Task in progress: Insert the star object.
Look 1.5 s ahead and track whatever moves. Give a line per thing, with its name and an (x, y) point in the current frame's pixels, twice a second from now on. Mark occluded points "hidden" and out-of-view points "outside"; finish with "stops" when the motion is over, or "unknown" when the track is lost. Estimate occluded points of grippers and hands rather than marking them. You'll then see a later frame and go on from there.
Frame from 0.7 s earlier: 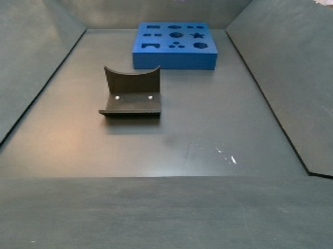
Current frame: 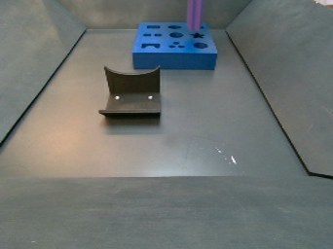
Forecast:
purple star peg: (194, 14) (198, 18) stops

